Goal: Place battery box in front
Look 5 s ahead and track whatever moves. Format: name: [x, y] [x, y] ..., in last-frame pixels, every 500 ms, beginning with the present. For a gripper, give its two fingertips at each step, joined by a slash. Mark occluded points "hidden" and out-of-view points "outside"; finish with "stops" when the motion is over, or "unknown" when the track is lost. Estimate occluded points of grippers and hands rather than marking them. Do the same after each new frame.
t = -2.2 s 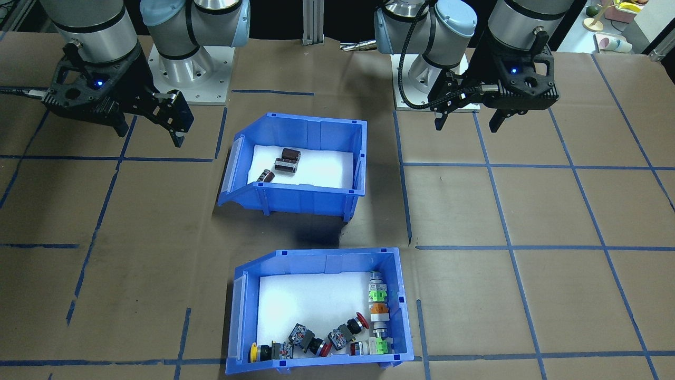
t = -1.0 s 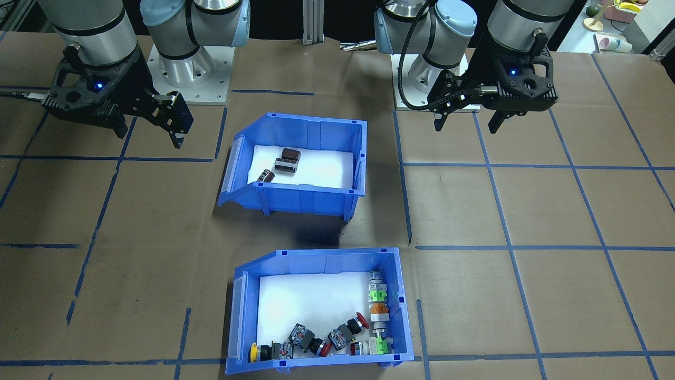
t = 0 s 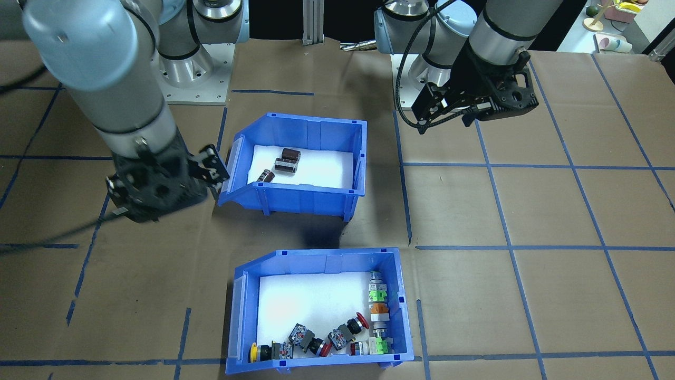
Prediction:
blue bin with batteries: [296, 166] [296, 166] [296, 166] [296, 166] [296, 166] [296, 167] [293, 171] [314, 180] [337, 189] [358, 199] [345, 239]
blue bin with push buttons: [319, 309] [319, 309] [319, 309] [319, 309] [319, 309] [319, 310] [319, 311] [247, 318] [170, 325] [97, 329] [98, 283]
robot's left gripper: [465, 124]/[422, 130] [419, 114]/[397, 138] [364, 108]/[355, 137] [335, 106]/[332, 135] [326, 111]/[324, 139] [312, 129]/[311, 138] [302, 137]/[302, 137] [306, 140]/[306, 140] [319, 140]/[319, 140] [360, 160]/[360, 160] [400, 205]/[400, 205]
robot's right gripper: [213, 195]/[157, 215] [283, 228]/[247, 271] [326, 219]/[314, 267] [352, 218]/[353, 263] [337, 230]/[338, 274] [335, 251]/[335, 272] [329, 265]/[329, 266] [318, 272]/[318, 273] [238, 293]/[238, 295] [113, 283]/[112, 284] [56, 224]/[56, 225]

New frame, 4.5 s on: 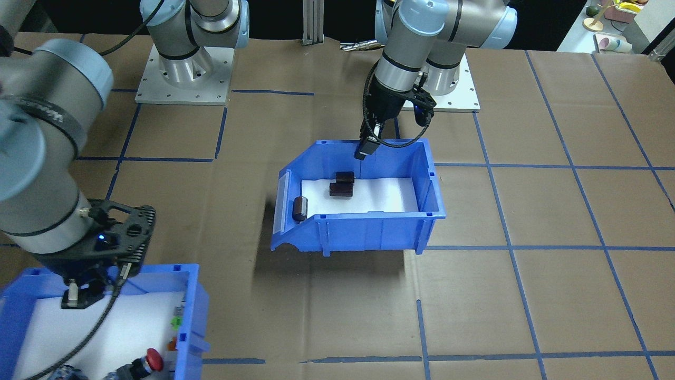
blue bin with batteries: [359, 197] [345, 238] [332, 278] [319, 314] [301, 319] [295, 321] stops
blue bin with push buttons: [97, 331] [98, 285] [99, 239] [104, 197] [135, 180] [176, 171] [221, 166] [264, 162] [274, 164] [281, 166] [281, 166]
robot's left gripper: [358, 159]/[358, 159] [398, 202]/[398, 202] [377, 246]/[377, 246] [324, 267]/[324, 267] [309, 253]/[304, 291] [334, 251]/[331, 290] [398, 190]/[385, 227] [450, 150]/[409, 164] [468, 120]/[417, 114] [481, 110]/[429, 104] [477, 109]/[426, 102]
robot's right gripper: [118, 284]/[117, 286] [56, 227]/[56, 229] [97, 170]/[96, 171] [116, 155]/[115, 156] [146, 140]/[145, 141] [195, 129]/[194, 131] [233, 122]/[233, 123] [275, 127]/[275, 128] [289, 112]/[286, 140] [294, 110]/[291, 139] [286, 95]/[281, 124]

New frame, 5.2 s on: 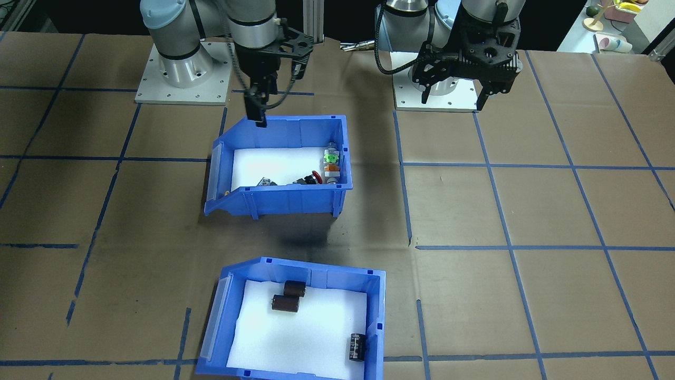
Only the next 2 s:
robot's right gripper: [273, 95]/[262, 126] [210, 118]/[165, 139] [185, 142]/[132, 141] [181, 159]/[128, 155] [181, 157]/[128, 153]

